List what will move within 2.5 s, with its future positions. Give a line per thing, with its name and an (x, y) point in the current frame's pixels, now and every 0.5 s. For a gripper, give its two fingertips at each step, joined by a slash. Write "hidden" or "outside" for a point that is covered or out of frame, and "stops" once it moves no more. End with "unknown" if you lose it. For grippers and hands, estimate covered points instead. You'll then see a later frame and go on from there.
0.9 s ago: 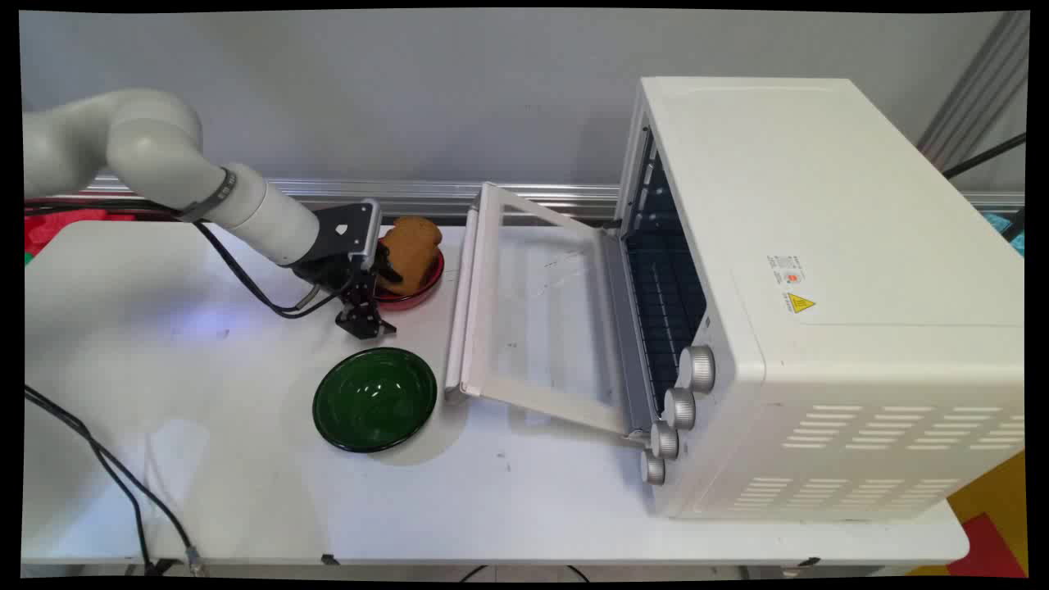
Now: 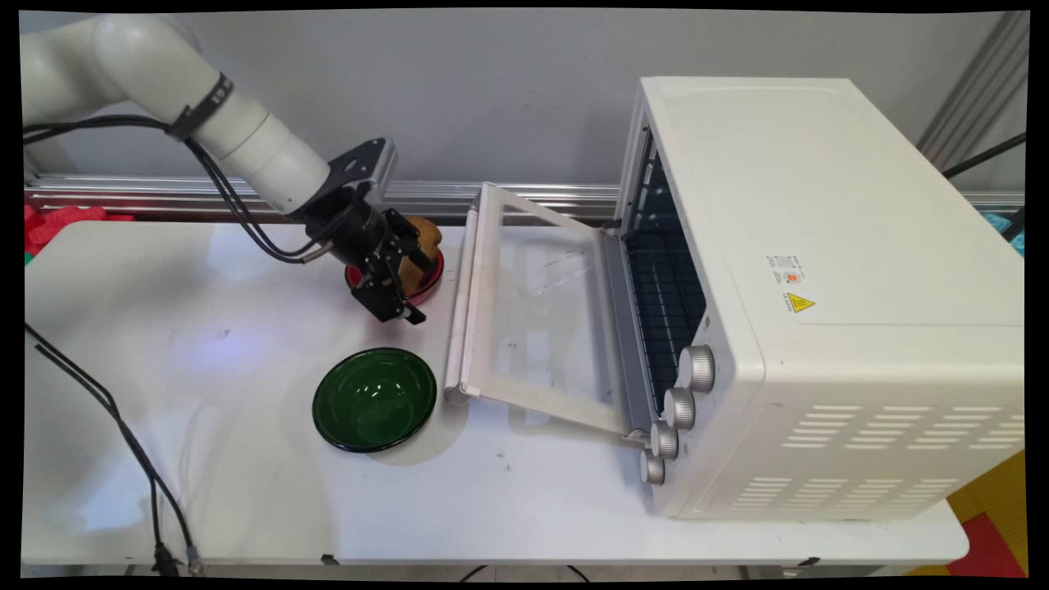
white oven door with glass window: (538, 311) (538, 311) (538, 311) (538, 311) (540, 309) (556, 293)
black robot gripper: (433, 267)/(421, 320) (434, 289)/(427, 309) (442, 304)/(438, 312) (454, 315)/(450, 321) (468, 305)/(465, 312) (496, 277)/(494, 284)

